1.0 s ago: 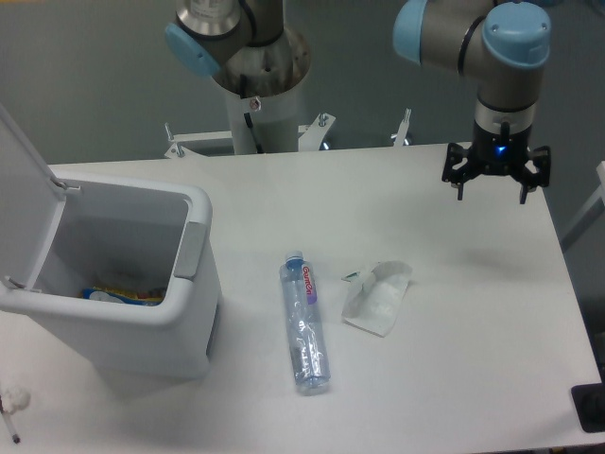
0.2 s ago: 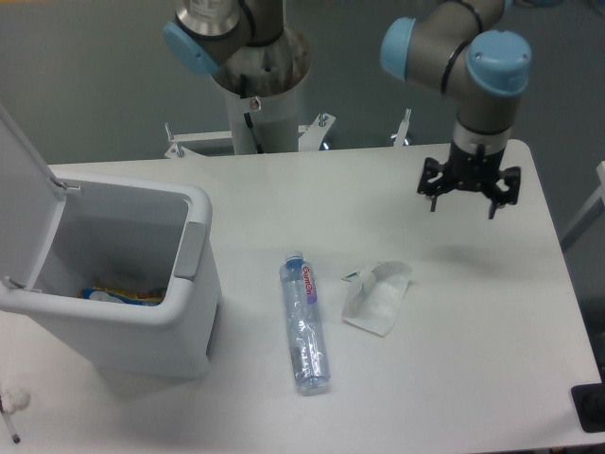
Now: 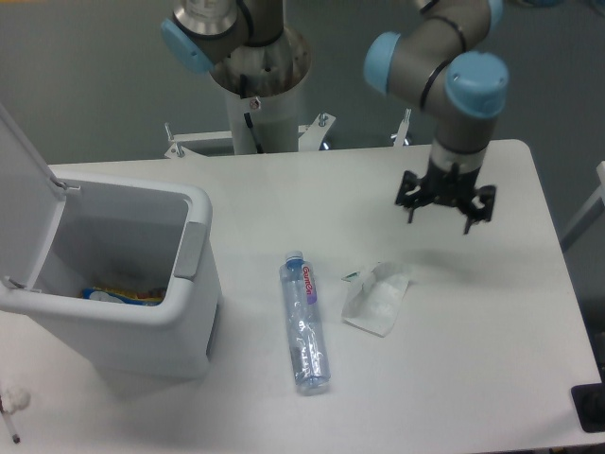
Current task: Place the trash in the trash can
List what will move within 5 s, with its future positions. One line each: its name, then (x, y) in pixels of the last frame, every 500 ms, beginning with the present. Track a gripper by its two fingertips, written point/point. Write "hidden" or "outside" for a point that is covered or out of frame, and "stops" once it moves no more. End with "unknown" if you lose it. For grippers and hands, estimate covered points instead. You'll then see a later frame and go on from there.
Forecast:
white plastic wrapper: (377, 297) (377, 297) (368, 302) (386, 309) (376, 302) (286, 267) (172, 248) (134, 266) (147, 277) stops
gripper: (466, 227)/(413, 217) (399, 267)/(351, 251) (360, 285)/(350, 281) (371, 289)/(371, 289) (361, 291)/(361, 291) (265, 250)/(265, 250) (145, 229)/(145, 229) (141, 230)/(72, 196) (277, 262)/(207, 244) (390, 321)/(336, 321) (362, 358)/(313, 366)

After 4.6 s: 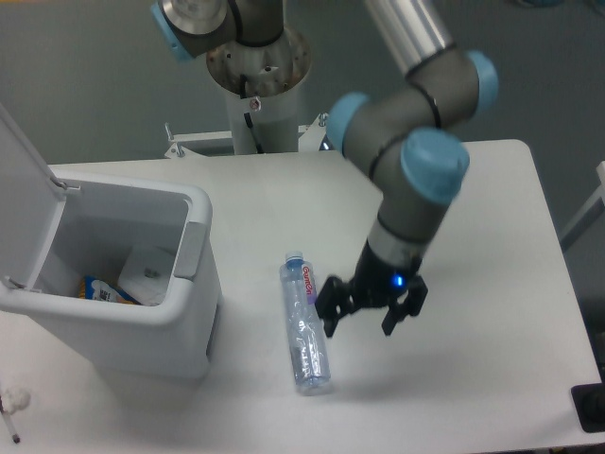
clear plastic water bottle: (304, 323) (304, 323) (303, 323) (305, 323) (318, 321) (305, 314) (194, 273) (116, 264) (138, 272) (153, 272) (153, 272)
gripper: (392, 329)/(338, 331) (357, 360)/(309, 368) (333, 365)/(284, 372) (315, 374)/(305, 375) (332, 366)/(321, 367) (348, 348)/(333, 345) (193, 280)/(171, 269) (85, 261)/(46, 235) (111, 272)/(34, 217) (365, 289)/(289, 264) (514, 263)/(447, 258)

